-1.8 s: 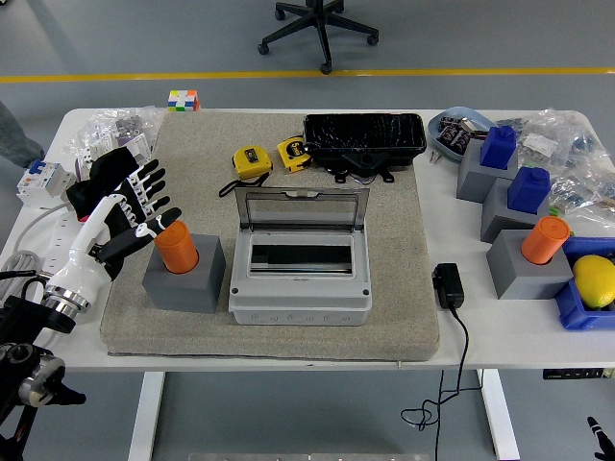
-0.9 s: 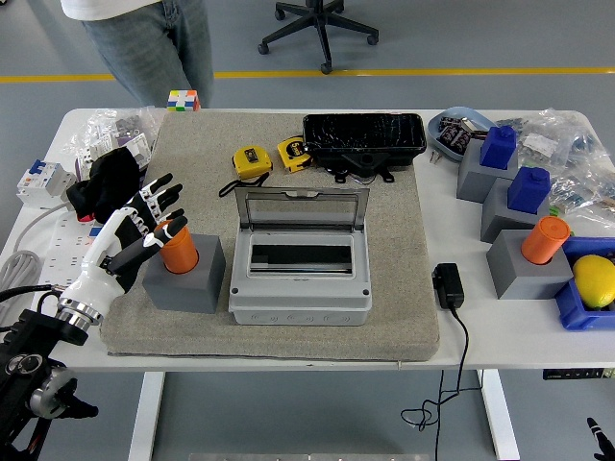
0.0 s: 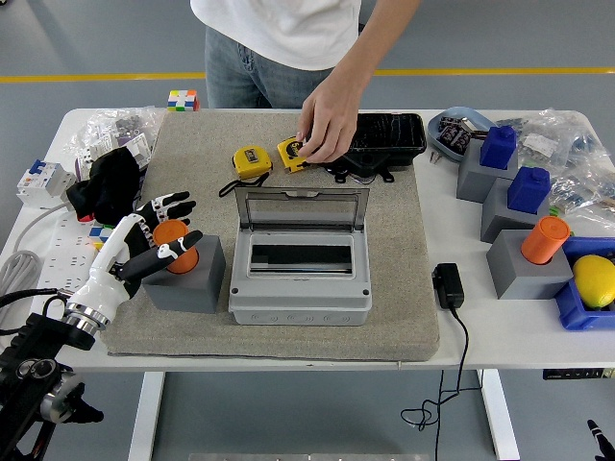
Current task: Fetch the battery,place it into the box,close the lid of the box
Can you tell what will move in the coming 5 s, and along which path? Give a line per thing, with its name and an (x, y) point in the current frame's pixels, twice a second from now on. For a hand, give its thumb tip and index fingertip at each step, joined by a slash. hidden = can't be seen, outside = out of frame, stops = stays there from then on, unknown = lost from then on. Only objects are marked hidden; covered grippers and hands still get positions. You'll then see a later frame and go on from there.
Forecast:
orange cylindrical battery: (177, 247) (177, 247) (177, 247) (177, 247) (177, 248) (177, 248) (179, 250) (188, 250) (190, 250) (186, 248) (183, 244)
gray block with round hole: (184, 273) (184, 273) (184, 273) (184, 273) (185, 273) (187, 274) (190, 274) (200, 275) stops
left robot hand: (201, 234)/(188, 195) (207, 246)/(188, 199) (209, 248)/(189, 202) (209, 249)/(191, 206) (211, 249)/(192, 211) (213, 250)/(193, 221) (217, 250)/(198, 235) (228, 247)/(210, 240) (235, 247)/(213, 243) (234, 242)/(209, 242) (232, 232)/(204, 233)
human hand on the left: outside (215, 38)/(209, 41) (227, 40)/(223, 44) (219, 53)/(213, 58) (216, 56)/(211, 60) (215, 58)/(209, 62) (215, 59)/(209, 63) (219, 60)/(213, 64) (218, 60)/(212, 64) (213, 54)/(214, 80) (227, 82)/(224, 128)
human hand on the right: (299, 138)/(300, 155) (294, 185)/(287, 216) stops

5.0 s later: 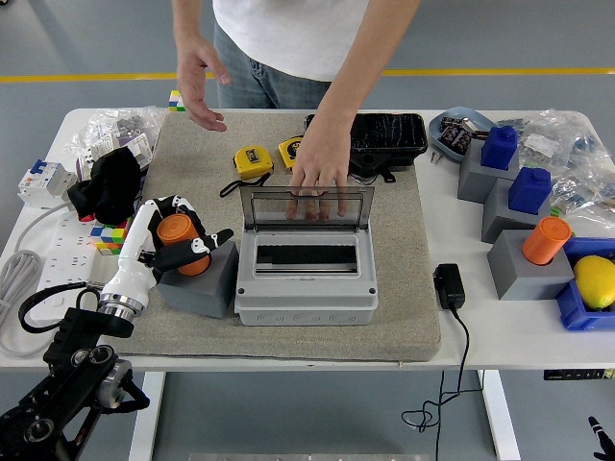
orange cylindrical battery: (183, 244) (172, 235) (148, 212) (132, 180) (187, 184) (272, 211) (296, 224) (312, 237) (324, 249) (318, 238) (326, 243)
left robot hand: (232, 232)/(204, 233) (220, 217)/(191, 220) (198, 184)/(167, 190) (196, 156)/(158, 157) (251, 191)/(216, 176) (320, 251)/(299, 220) (344, 267)/(320, 236) (369, 280)/(334, 250) (380, 293)/(345, 262) (376, 279)/(340, 252) (386, 283)/(348, 257)
right robot hand: (591, 418)/(595, 455) (592, 418)/(595, 455) (593, 418)/(596, 455) (594, 417)/(598, 454) (597, 415)/(601, 451) (601, 412)/(604, 448) stops
human hand on the left: (227, 82)/(224, 128) (220, 84)/(223, 111) outside outside outside outside outside outside outside outside outside

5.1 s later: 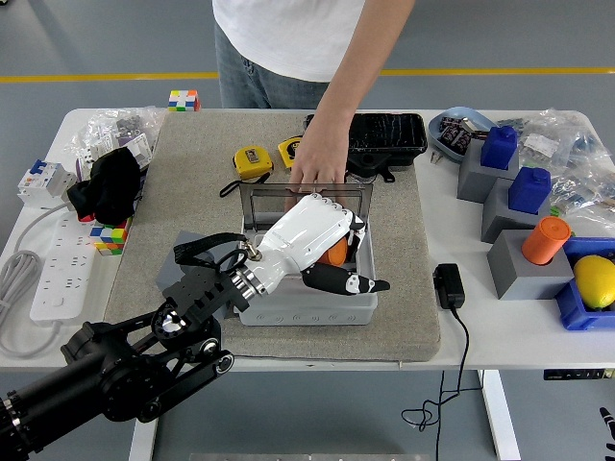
orange cylindrical battery: (328, 245) (328, 251) (328, 252) (326, 250) (322, 258) (322, 265) stops
left robot hand: (388, 285)/(350, 258) (391, 288)/(351, 266) (392, 286)/(350, 266) (389, 283)/(347, 264) (388, 282)/(369, 241) (396, 275)/(397, 205) (404, 268)/(406, 187) (349, 176)/(333, 109) (317, 181)/(294, 138) (314, 213)/(294, 186) (314, 230)/(295, 200)

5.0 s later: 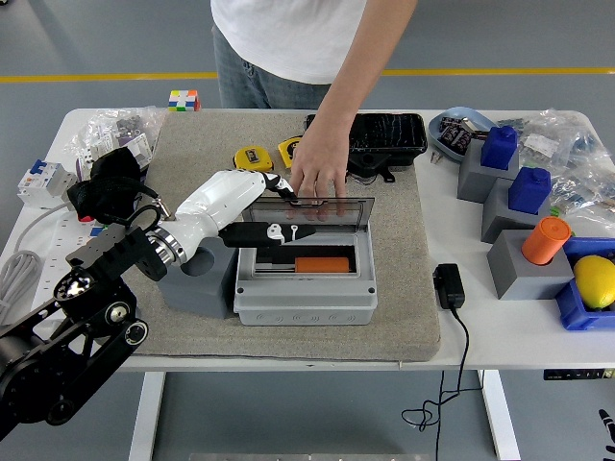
tinted transparent box lid: (306, 214) (306, 218) (306, 240) (306, 253) stops
left robot hand: (314, 230)/(295, 200) (310, 240)/(293, 206) (309, 267)/(291, 230) (304, 274)/(287, 236) (262, 205)/(254, 175) (109, 95)/(136, 77) (19, 101)/(62, 61) (12, 97)/(61, 89) (71, 112)/(83, 93) (100, 113)/(103, 92) (98, 108)/(103, 86)
right robot hand: (602, 411)/(606, 448) (603, 410)/(607, 447) (603, 409)/(607, 445) (602, 407)/(607, 445) (599, 409)/(603, 446) (590, 414)/(594, 451) (580, 422)/(590, 458) (576, 422)/(581, 458) (583, 428)/(595, 459) stops
human hand on the right: (296, 186)/(289, 217) (294, 186)/(288, 217) (295, 186)/(289, 217) (288, 178)/(289, 207) (261, 147)/(286, 167) outside outside outside outside outside outside

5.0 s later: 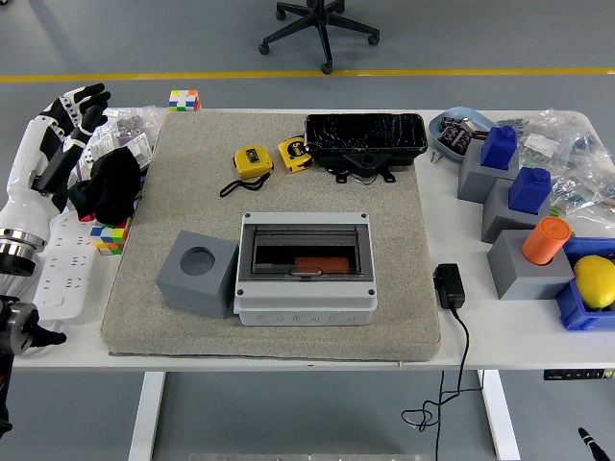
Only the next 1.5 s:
left robot hand: (98, 108)/(103, 86) (122, 110)/(129, 90) (125, 111)/(131, 92) (133, 115)/(141, 99)
right robot hand: (580, 430)/(593, 459) (582, 429)/(593, 459) (581, 421)/(587, 456) (573, 419)/(580, 452)

